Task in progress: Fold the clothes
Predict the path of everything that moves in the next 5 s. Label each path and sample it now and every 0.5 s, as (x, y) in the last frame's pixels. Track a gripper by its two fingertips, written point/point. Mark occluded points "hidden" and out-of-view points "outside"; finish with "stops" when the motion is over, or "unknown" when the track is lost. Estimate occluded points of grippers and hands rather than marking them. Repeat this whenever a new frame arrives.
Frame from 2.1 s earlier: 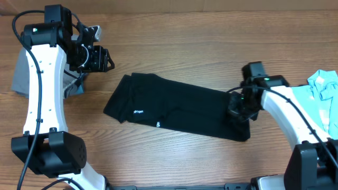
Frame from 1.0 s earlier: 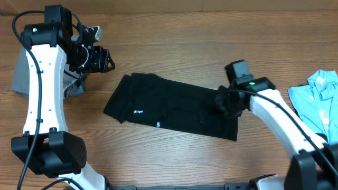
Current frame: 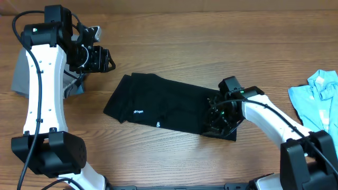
black garment: (169, 105) (169, 105) (169, 105) (169, 105) (171, 106) (184, 105) (195, 103) (188, 103) stops
robot's right gripper: (206, 133)/(206, 133) (208, 104)/(208, 104) (222, 101)/(230, 105) (230, 109)/(242, 115) (229, 119)/(229, 120) (253, 111)/(254, 112) (240, 101)/(241, 101) (215, 98)/(216, 98) (213, 103)/(214, 104) (224, 105)/(225, 105) (241, 104)/(241, 104)

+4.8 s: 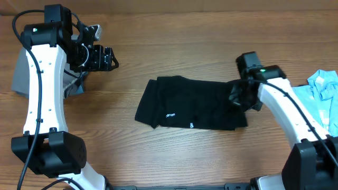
black garment: (192, 103) (187, 103) (187, 103) (187, 103) (189, 103) (194, 103) (200, 102) (190, 102) stops
robot's right gripper: (243, 105)/(244, 105) (219, 100)/(223, 101) (219, 99)/(225, 101) (214, 101)/(229, 105) (214, 104)/(217, 105) (251, 107)/(251, 107) (257, 102)/(257, 102) (222, 98)/(222, 98) (213, 99)/(223, 101) (207, 110)/(208, 110) (208, 107)/(208, 107)

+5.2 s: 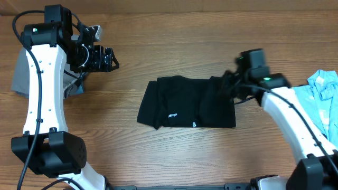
black garment: (188, 102) (187, 103) (186, 103) (185, 103) (184, 102) (184, 102) (185, 102) (187, 102) (178, 99) (148, 91) (158, 95)
robot's left gripper: (98, 68)/(118, 65) (98, 67)/(118, 65) (97, 68)/(119, 65) (97, 67)/(119, 65) (96, 69)/(120, 66) (117, 93)/(136, 89) (135, 106)/(152, 104) (160, 108)/(171, 102) (159, 108)/(159, 107) (126, 79)/(126, 79) (173, 93)/(179, 95)
robot's right gripper: (222, 87)/(222, 87) (195, 91)/(195, 91) (208, 92)/(208, 92) (202, 121)/(203, 121) (205, 116)/(205, 116) (210, 106)/(210, 106) (209, 111)/(209, 111) (209, 111)/(209, 111) (213, 116)/(213, 116) (222, 114)/(222, 114) (223, 114)/(223, 114)

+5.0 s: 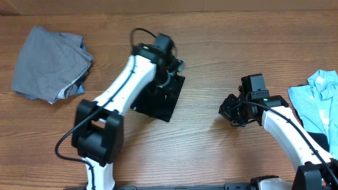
robot's left gripper: (171, 92)/(177, 94) (158, 79)/(171, 82) (138, 74)/(153, 76) (140, 79)/(155, 81) (138, 80)/(156, 82) (138, 80)/(157, 82) (138, 80)/(157, 82) (137, 82)/(157, 84) (136, 84)/(156, 86) (139, 96)/(153, 97) (144, 106)/(155, 106)
robot's right gripper: (222, 114)/(223, 114) (210, 96)/(214, 99) (181, 88)/(189, 90) (174, 89)/(179, 90) (191, 90)/(191, 90) (176, 91)/(182, 92) (192, 96)/(193, 96) (174, 101)/(174, 101) (189, 110)/(189, 110) (195, 89)/(200, 90) (174, 82)/(182, 85)

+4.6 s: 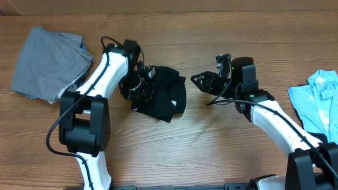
black garment: (160, 94) (160, 94) (160, 93) (162, 94) (169, 95) stops
robot's left gripper: (142, 101)/(154, 102) (144, 106)/(156, 106) (144, 106)/(156, 107) (143, 107)/(157, 108) (139, 101)/(154, 102) (146, 96)/(155, 96) (144, 102)/(145, 102) (129, 92)/(142, 92) (149, 85)/(149, 85) (152, 88)/(154, 88) (157, 107)/(162, 107)
robot's right gripper: (193, 80)/(198, 81) (173, 85)/(180, 88) (168, 81)/(172, 83) (173, 82)/(173, 82) (187, 93)/(187, 93) (193, 92)/(195, 93) (191, 94)/(192, 95) (177, 108)/(178, 108) (185, 112)/(185, 112) (205, 58)/(206, 58) (189, 74)/(192, 74)

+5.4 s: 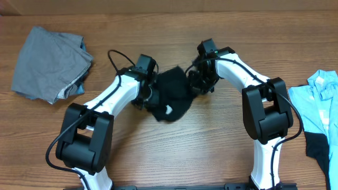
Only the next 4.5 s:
black garment: (169, 94) (163, 96) (163, 96) (164, 97) (165, 98) (167, 98) (151, 92) (111, 75) (71, 58) (53, 54)
robot's left gripper: (149, 101)/(154, 101) (108, 64)/(118, 61) (120, 75)/(134, 73) (120, 94)/(139, 90) (136, 92)/(152, 88) (154, 94)/(160, 92) (155, 93)/(156, 93) (94, 32)/(95, 31) (43, 43)/(43, 41) (42, 70)/(44, 60)
robot's right gripper: (192, 95)/(192, 95) (189, 105)/(190, 105) (188, 82)/(194, 82) (181, 106)/(183, 107) (184, 106)/(185, 107) (184, 106)/(186, 107) (200, 116)/(200, 116) (208, 103)/(209, 103) (209, 106)/(210, 106) (210, 109)/(211, 109)

